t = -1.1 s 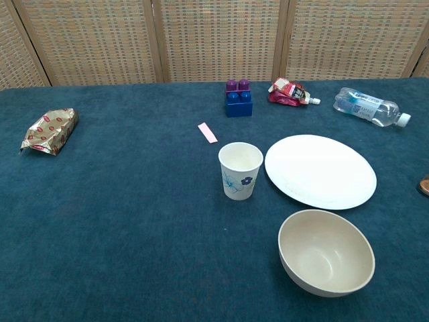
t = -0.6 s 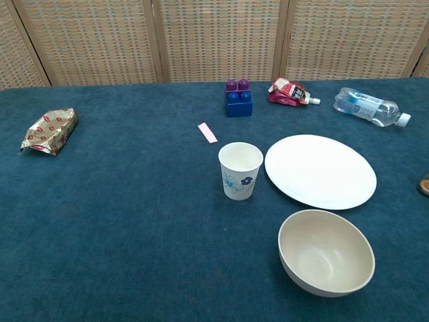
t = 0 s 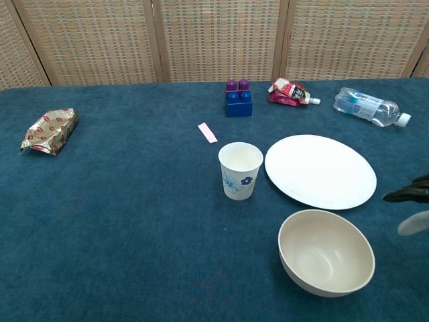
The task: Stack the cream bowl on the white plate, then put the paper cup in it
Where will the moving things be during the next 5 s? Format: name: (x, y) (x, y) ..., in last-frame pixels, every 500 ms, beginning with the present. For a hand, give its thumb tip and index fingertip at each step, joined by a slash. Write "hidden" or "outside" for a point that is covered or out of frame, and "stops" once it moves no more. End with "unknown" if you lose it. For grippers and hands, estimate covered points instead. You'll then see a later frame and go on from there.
cream bowl: (326, 253) (328, 254) (335, 256) (329, 241) (339, 173) (351, 107) (332, 122) (318, 136) (320, 147) (339, 154) (337, 154)
five-fingered robot hand: (428, 295)/(399, 231) (424, 301)/(363, 256) (398, 298)/(370, 282) (375, 259)/(369, 258) (388, 170)/(379, 168) (394, 102)/(386, 100) (363, 118)/(356, 114) (345, 131)/(340, 128) (346, 144)/(340, 142) (355, 173)/(312, 136) (349, 171)/(296, 126)

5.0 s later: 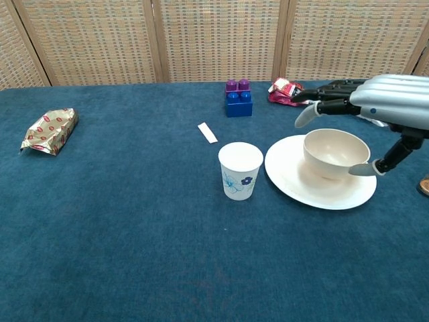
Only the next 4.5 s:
floral paper cup: (240, 170) (240, 170) (240, 170) (243, 172) (257, 108) (338, 101) (346, 132) (344, 140) (340, 148) (340, 148)
five-fingered robot hand: (349, 171)/(296, 126) (298, 180)/(262, 158) (267, 181)/(239, 160) (258, 175)/(255, 172) (277, 105)/(273, 100) (357, 97)/(353, 93) (364, 129)/(361, 125) (361, 139)/(358, 135) (371, 142)/(341, 121) (428, 104)/(375, 64)

